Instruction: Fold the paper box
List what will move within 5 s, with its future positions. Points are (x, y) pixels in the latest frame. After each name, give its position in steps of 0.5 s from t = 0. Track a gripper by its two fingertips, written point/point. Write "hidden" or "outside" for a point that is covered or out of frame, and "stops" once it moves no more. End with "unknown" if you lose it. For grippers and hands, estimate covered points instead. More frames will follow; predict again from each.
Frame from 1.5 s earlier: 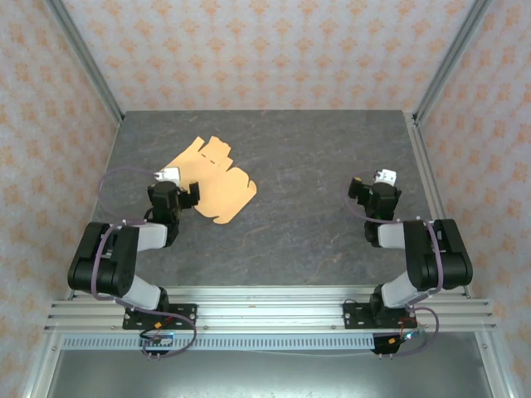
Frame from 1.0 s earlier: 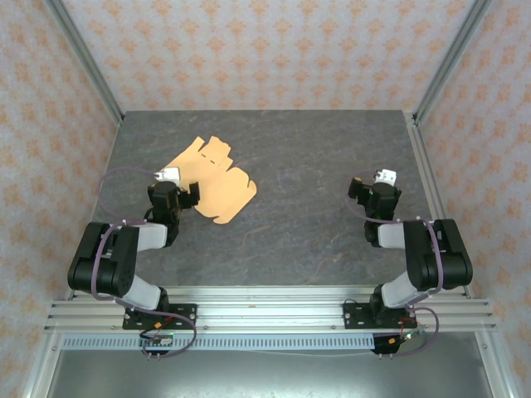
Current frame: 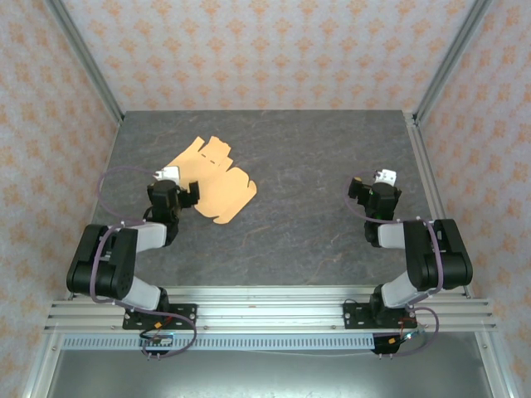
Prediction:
tan cardboard box blank: (207, 181) (207, 181) (207, 181) (207, 181) (207, 181) (207, 181) (213, 181) (240, 179) (266, 178) (279, 182) (282, 185)
robot's left gripper: (161, 184)/(190, 182) (147, 175)/(177, 169) (129, 177)/(156, 158) (124, 197)/(143, 173) (133, 204)/(150, 180) (147, 207)/(160, 186) (165, 192)/(173, 182) (180, 174)/(180, 174) (227, 156)/(227, 156) (243, 157)/(243, 157) (249, 155)/(249, 155)
robot's right gripper: (360, 180)/(388, 187) (366, 175)/(394, 184) (370, 171)/(400, 181) (365, 166)/(396, 174) (365, 170)/(396, 179) (362, 173)/(393, 181) (359, 169)/(390, 177) (355, 169)/(386, 177) (338, 171)/(366, 178) (328, 170)/(353, 175) (322, 162)/(342, 163)

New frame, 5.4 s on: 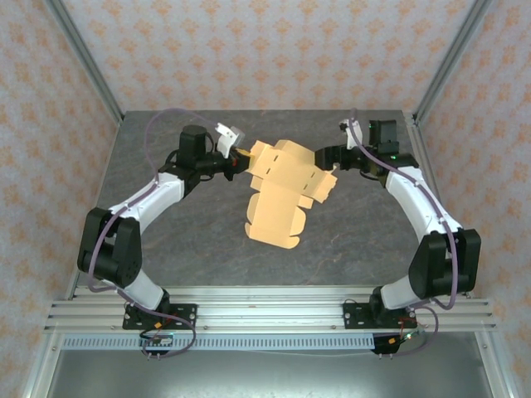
tan cardboard box blank: (284, 189) (284, 192) (284, 191) (284, 190) (284, 192) (285, 192) (284, 193) (274, 204) (273, 198) (261, 212) (263, 193)
robot's left gripper: (253, 158)/(253, 158) (254, 158)/(254, 158) (256, 158)/(256, 158) (257, 155)/(257, 155) (258, 157)/(258, 157) (259, 157)/(259, 157) (260, 156)/(260, 156) (249, 170)/(250, 170) (199, 160)/(221, 158) (184, 154)/(209, 152) (189, 160)/(213, 162)
robot's right gripper: (315, 156)/(336, 152) (309, 163)/(328, 157) (308, 165)/(326, 158) (310, 167)/(328, 157) (310, 167)/(326, 157) (304, 165)/(319, 154) (305, 167)/(310, 164) (292, 171)/(292, 171) (283, 166)/(283, 165) (266, 180)/(266, 179) (274, 162)/(274, 162)

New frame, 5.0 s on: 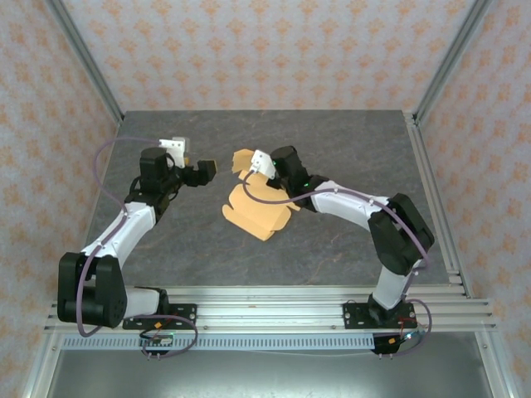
tan cardboard box blank: (263, 193) (258, 203) (254, 214) (252, 215) (253, 212) (253, 211) (259, 209) (277, 199) stops
robot's left gripper: (189, 160)/(213, 162) (207, 149)/(224, 159) (222, 159)/(237, 175) (220, 170)/(231, 182) (236, 176)/(241, 182) (238, 169)/(244, 176) (243, 172)/(243, 172) (243, 168)/(243, 168) (250, 165)/(250, 165) (255, 168)/(255, 168) (255, 166)/(255, 166)
robot's right gripper: (273, 162)/(274, 162) (262, 166)/(262, 166) (259, 179)/(259, 179) (259, 181)/(259, 181) (260, 177)/(260, 176) (260, 177)/(260, 176) (260, 177)/(261, 174) (271, 159)/(287, 140) (290, 131)/(313, 126) (321, 159)/(338, 161) (322, 160)/(335, 166)

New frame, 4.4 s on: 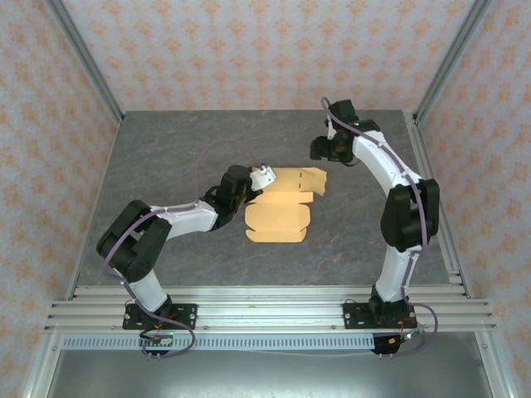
robot's right gripper: (315, 155)/(333, 156) (326, 164)/(340, 170) (300, 152)/(316, 156) (292, 161)/(310, 168) (288, 154)/(301, 163) (292, 159)/(301, 165) (314, 167)/(326, 177) (324, 189)/(327, 194) (313, 179)/(317, 183) (308, 183)/(313, 187) (311, 187)/(318, 191)

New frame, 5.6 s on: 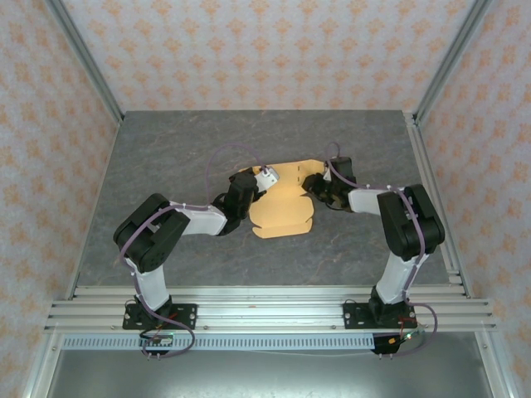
robot's right gripper: (304, 184)/(309, 187) (299, 183)/(304, 185) (295, 184)/(298, 186) (292, 181)/(297, 186) (291, 183)/(293, 184) (287, 186)/(290, 188) (289, 186)/(297, 191) (339, 166)/(348, 173) (339, 156)/(345, 163) (328, 157)/(334, 161) (319, 163)/(325, 167)

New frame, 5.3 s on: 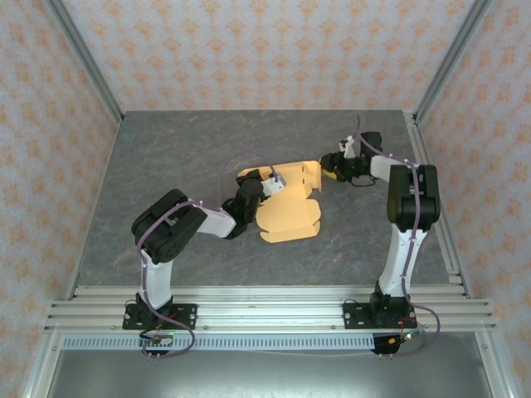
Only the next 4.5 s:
tan cardboard box blank: (284, 201) (280, 201) (279, 203) (278, 204) (276, 205) (280, 209) (284, 210) (286, 210) (291, 213) (300, 219)
robot's left gripper: (258, 171)/(258, 171) (257, 171)/(257, 171) (258, 168)/(258, 168) (258, 170)/(258, 170) (258, 170)/(258, 170) (258, 175)/(258, 175) (261, 178)/(261, 178) (262, 183)/(262, 183) (265, 183)/(265, 183) (275, 192)/(275, 192)
robot's right gripper: (317, 167)/(323, 172) (306, 174)/(312, 179) (307, 174)/(312, 179) (304, 175)/(309, 179) (303, 177)/(309, 181) (303, 180)/(311, 184) (305, 187)/(313, 190) (310, 181)/(320, 184) (315, 181)/(325, 185) (323, 162)/(335, 166)

